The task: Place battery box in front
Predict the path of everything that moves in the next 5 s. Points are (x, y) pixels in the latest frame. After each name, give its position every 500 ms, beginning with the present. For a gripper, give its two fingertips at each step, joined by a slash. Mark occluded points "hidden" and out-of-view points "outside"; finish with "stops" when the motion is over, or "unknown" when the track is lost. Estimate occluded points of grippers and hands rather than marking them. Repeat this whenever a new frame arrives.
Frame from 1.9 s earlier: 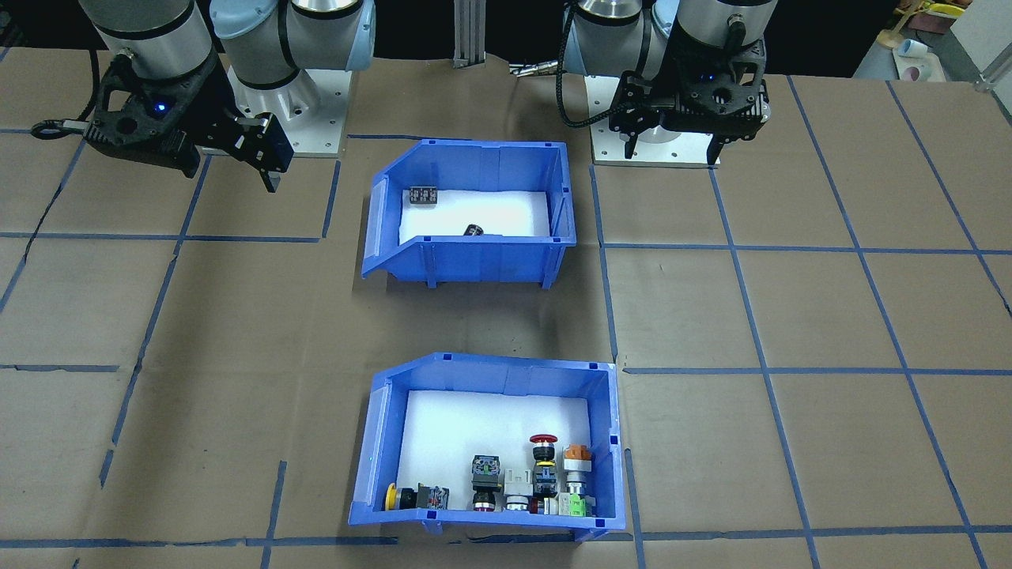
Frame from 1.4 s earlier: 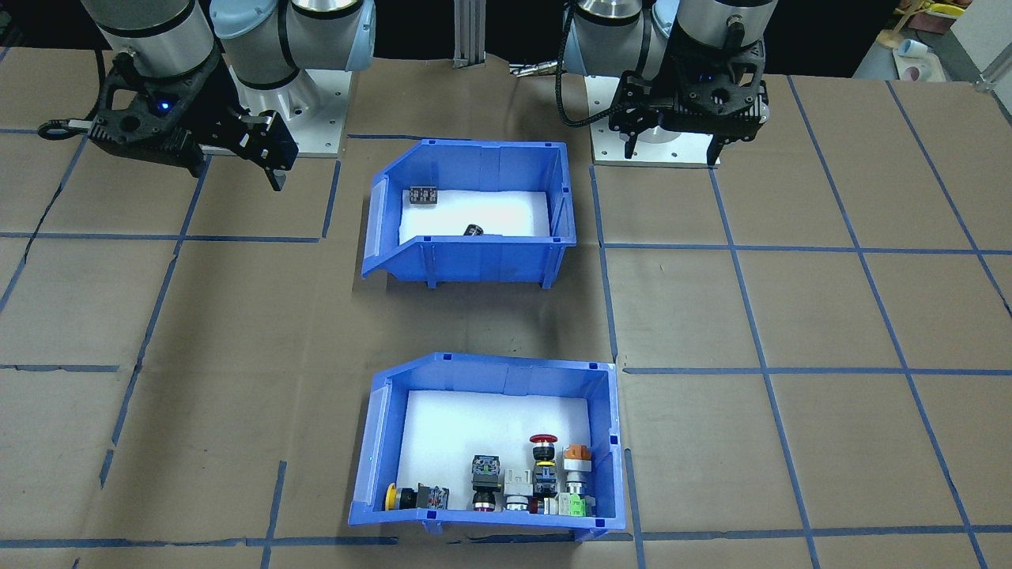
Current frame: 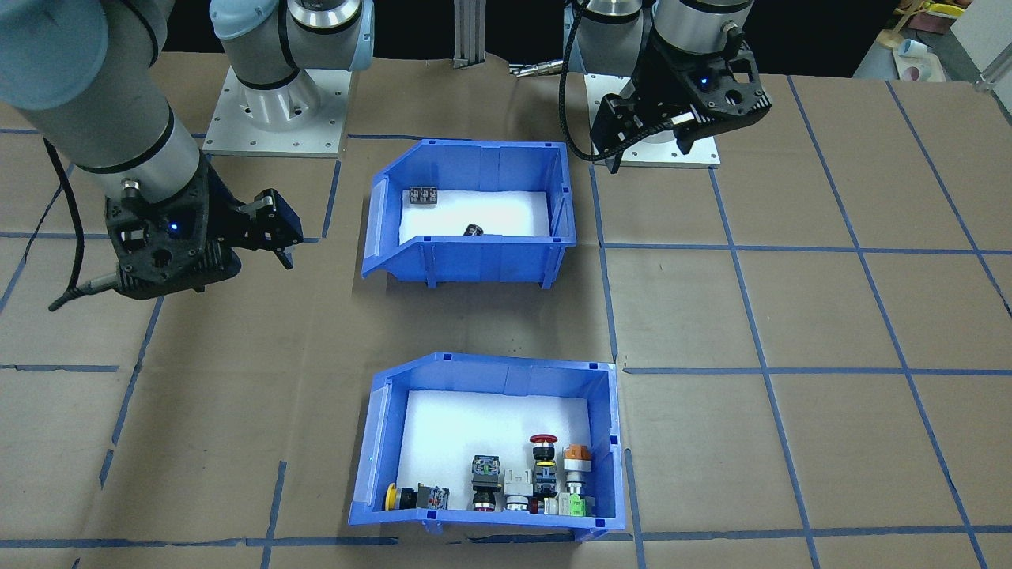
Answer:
blue bin with batteries: (471, 213) (471, 213) (471, 213) (471, 213) (471, 213) (471, 213) (471, 213) (467, 213) (467, 221) (513, 256) (559, 290)
blue bin with push buttons: (490, 447) (490, 447) (490, 447) (490, 447) (490, 447) (490, 448) (490, 450) (473, 452) (410, 454) (307, 441) (203, 429)
robot's left gripper: (682, 152)/(616, 168) (608, 111)/(563, 147) (554, 97)/(538, 139) (521, 116)/(517, 155) (506, 120)/(504, 159) (495, 131)/(493, 169) (488, 156)/(487, 177) (479, 162)/(478, 178) (471, 157)/(470, 172) (527, 164)/(526, 180) (582, 187)/(582, 205)
robot's right gripper: (284, 258)/(202, 275) (326, 284)/(261, 339) (421, 317)/(388, 386) (502, 335)/(491, 405) (525, 335)/(520, 400) (531, 355)/(526, 415) (526, 368)/(523, 397) (515, 378)/(514, 384) (461, 376)/(460, 383) (340, 377)/(338, 385) (225, 355)/(223, 363)

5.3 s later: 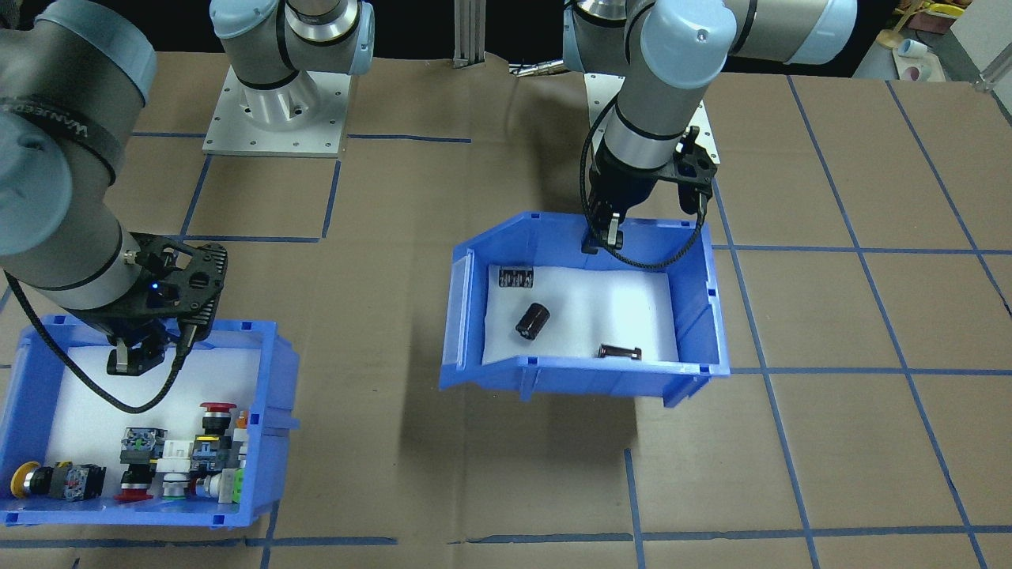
blue bin with batteries: (585, 310) (546, 408) (505, 459) (463, 481) (456, 484) stops
blue bin with push buttons: (145, 422) (120, 394) (111, 381) (111, 379) (129, 361) (148, 341) (174, 320) (232, 296) (289, 272) (350, 261) (397, 258)
robot's left gripper: (589, 229)/(589, 250) (564, 333)/(564, 360) (513, 383)/(512, 411) (475, 394)/(474, 422) (466, 388)/(464, 416) (468, 384)/(464, 430) (482, 369)/(468, 432) (559, 298)/(513, 348) (636, 214)/(567, 231) (650, 155)/(580, 142) (679, 145)/(612, 135)
robot's right gripper: (183, 336)/(181, 344) (147, 309)/(145, 316) (140, 305)/(138, 312) (142, 305)/(139, 312) (151, 302)/(148, 309) (161, 294)/(159, 301) (193, 255)/(191, 261) (243, 228)/(241, 234) (315, 211)/(314, 216) (394, 197)/(393, 202) (428, 200)/(427, 204)

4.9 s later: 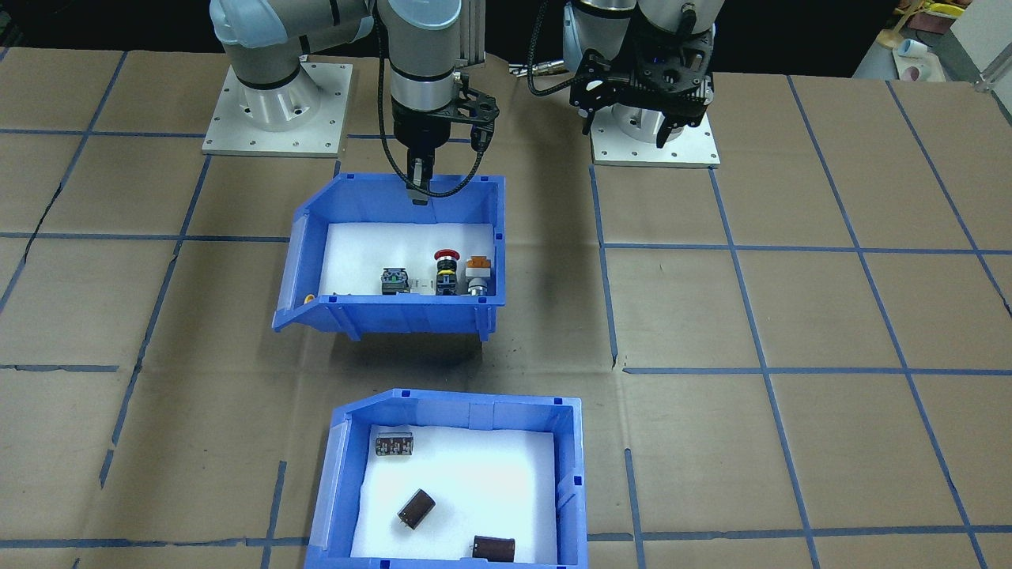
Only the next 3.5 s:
robot's left gripper: (665, 143)/(598, 132) (701, 148)/(633, 140) (702, 152)/(632, 143) (686, 152)/(616, 141) stops
robot's right gripper: (424, 198)/(423, 203) (430, 200)/(430, 204) (432, 182)/(427, 215) (396, 157)/(379, 200) (333, 174)/(286, 212) (282, 198)/(203, 212) (249, 207)/(170, 198) (263, 217)/(186, 204)

